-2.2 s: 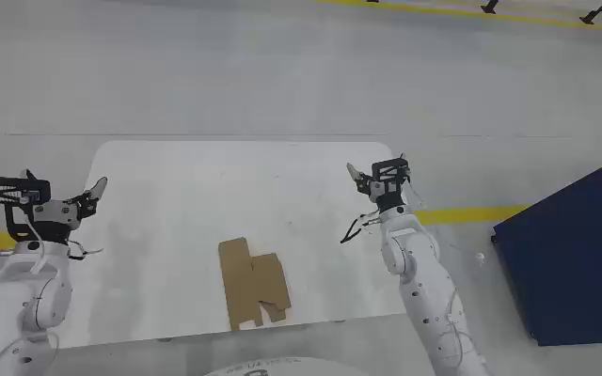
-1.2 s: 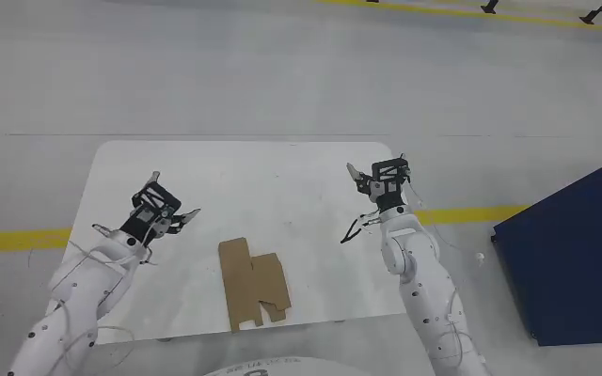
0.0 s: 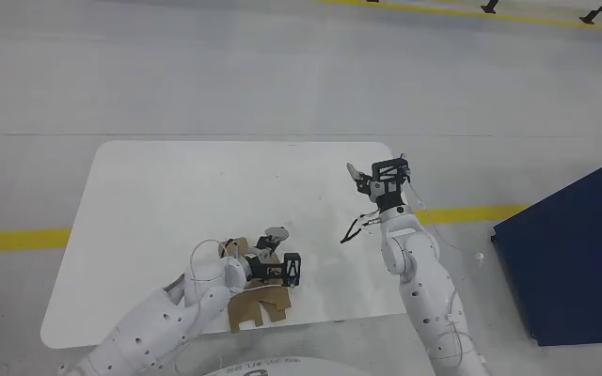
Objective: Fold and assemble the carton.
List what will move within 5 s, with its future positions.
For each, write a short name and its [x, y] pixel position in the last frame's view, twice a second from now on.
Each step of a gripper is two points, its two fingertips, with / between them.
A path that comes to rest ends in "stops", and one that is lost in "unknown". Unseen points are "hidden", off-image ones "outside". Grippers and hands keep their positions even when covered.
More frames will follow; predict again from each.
flattened brown cardboard carton: [252, 284] [252, 284] [252, 284] [252, 284] [252, 284] [241, 290] [241, 290] [241, 290] [227, 295] [219, 298] [213, 300]
robot's left gripper: [283, 227]/[280, 276] [261, 233]/[258, 284] [240, 228]/[244, 282] [299, 231]/[292, 282] [298, 229]/[289, 277] [273, 228]/[268, 276] [242, 223]/[246, 273] [284, 231]/[279, 279] [262, 229]/[258, 276] [227, 227]/[231, 275] [189, 234]/[212, 288]

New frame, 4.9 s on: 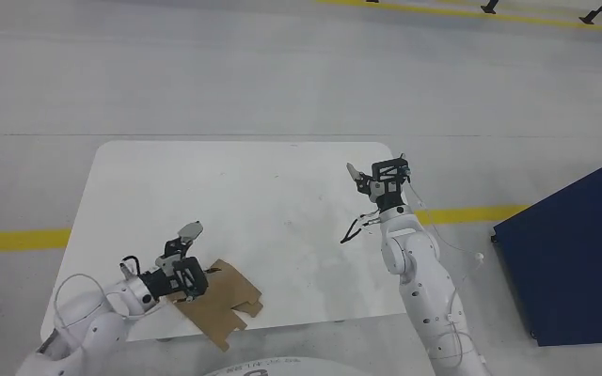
flattened brown cardboard carton: [213, 300] [213, 300] [213, 300] [213, 300] [213, 300] [215, 300] [218, 298] [232, 286] stops
robot's left gripper: [198, 221]/[221, 272] [173, 242]/[198, 297] [136, 279]/[157, 328] [163, 280]/[166, 325] [174, 272]/[172, 315] [192, 268]/[182, 309] [200, 268]/[190, 299] [202, 269]/[202, 270] [185, 243]/[182, 254] [203, 234]/[189, 270] [228, 240]/[210, 272]

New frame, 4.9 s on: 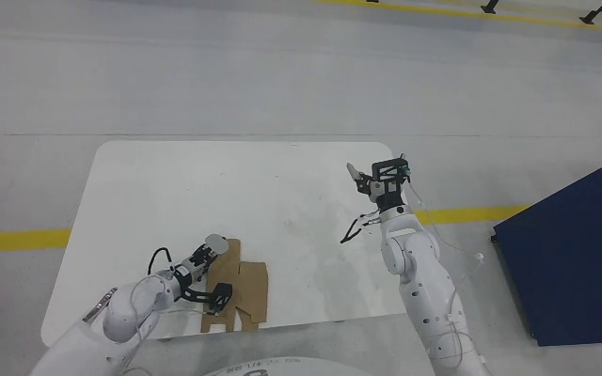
robot's left gripper: [226, 238]/[208, 271] [230, 245]/[213, 277] [218, 246]/[206, 279] [216, 251]/[206, 284] [215, 260]/[204, 293] [220, 265]/[206, 296] [222, 266]/[207, 297] [223, 264]/[208, 295] [221, 263]/[209, 294] [224, 267]/[210, 298] [226, 264]/[212, 296]
robot's right gripper: [344, 166]/[396, 155] [344, 166]/[396, 155] [320, 171]/[368, 154] [293, 224]/[323, 184] [287, 271]/[297, 219] [288, 291]/[287, 239] [282, 296]/[278, 244] [270, 295]/[266, 241] [278, 297]/[273, 243] [276, 297]/[270, 245] [263, 296]/[258, 242]

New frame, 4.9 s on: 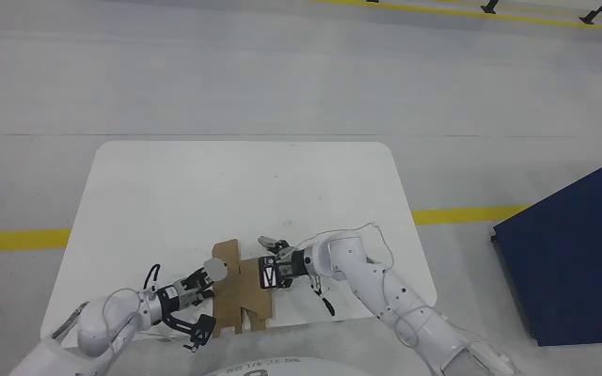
flattened brown cardboard carton: [240, 287] [236, 289] [232, 288] [236, 270] [242, 235] [249, 200] [243, 208] [240, 210] [248, 204] [244, 219] [239, 236]
robot's left gripper: [226, 265]/[212, 296] [223, 261]/[210, 293] [218, 257]/[208, 290] [182, 232]/[195, 268] [161, 223]/[194, 269] [168, 212]/[198, 278] [197, 205]/[223, 262] [193, 201]/[223, 254] [179, 210]/[214, 263] [155, 206]/[198, 258] [193, 214]/[216, 273]
robot's right gripper: [265, 296]/[260, 242] [261, 302]/[254, 250] [257, 278]/[257, 277] [261, 251]/[261, 251] [279, 209]/[280, 209] [282, 201]/[282, 200] [275, 210]/[275, 210] [270, 218]/[270, 217] [283, 208]/[283, 207] [281, 210]/[281, 210] [275, 234]/[275, 234]

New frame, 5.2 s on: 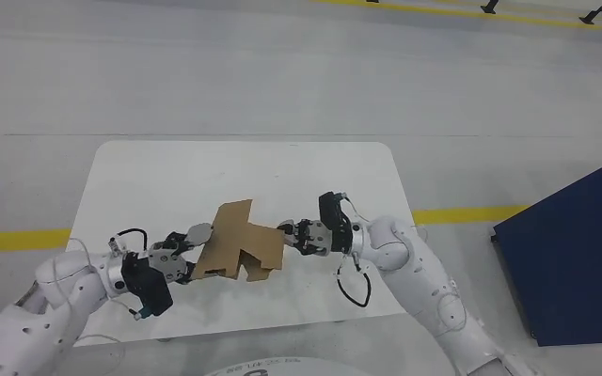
flattened brown cardboard carton: [237, 243] [225, 234] [213, 226] [220, 212] [255, 134] [254, 128] [257, 128] [262, 136] [259, 139] [281, 147] [298, 155]
robot's left gripper: [211, 225]/[223, 274] [224, 244]/[224, 245] [202, 226]/[203, 227] [206, 217]/[206, 218] [243, 149]/[243, 150] [243, 149]/[243, 150] [248, 142]/[248, 142] [252, 142]/[252, 142] [249, 143]/[249, 144] [278, 160]/[278, 160] [295, 180]/[294, 179]
robot's right gripper: [273, 235]/[273, 235] [270, 240]/[270, 240] [317, 222]/[322, 190] [325, 227]/[330, 189] stops

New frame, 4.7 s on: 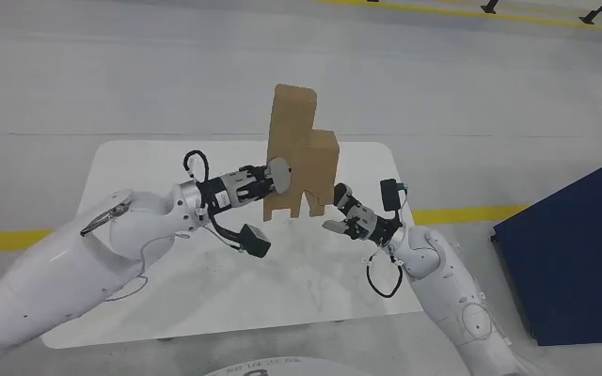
flattened brown cardboard carton: [299, 154] [297, 156] [288, 141] [266, 164] [255, 166] [247, 159] [242, 160] [245, 164] [260, 163] [263, 170] [265, 178]
robot's left gripper: [291, 170]/[291, 170] [290, 176]/[290, 175] [286, 172]/[286, 171] [252, 170]/[251, 171] [253, 175]/[253, 176] [241, 161]/[241, 162] [235, 168]/[235, 169] [234, 165]/[234, 166] [249, 170]/[249, 171] [248, 176]/[248, 177] [251, 187]/[251, 188]
robot's right gripper: [325, 227]/[330, 189] [325, 227]/[330, 189] [325, 227]/[330, 189] [325, 227]/[330, 189] [325, 227]/[330, 189] [325, 227]/[330, 189] [292, 222]/[316, 176] [292, 219]/[320, 174] [295, 211]/[317, 165] [291, 212]/[305, 167] [289, 195]/[295, 174]

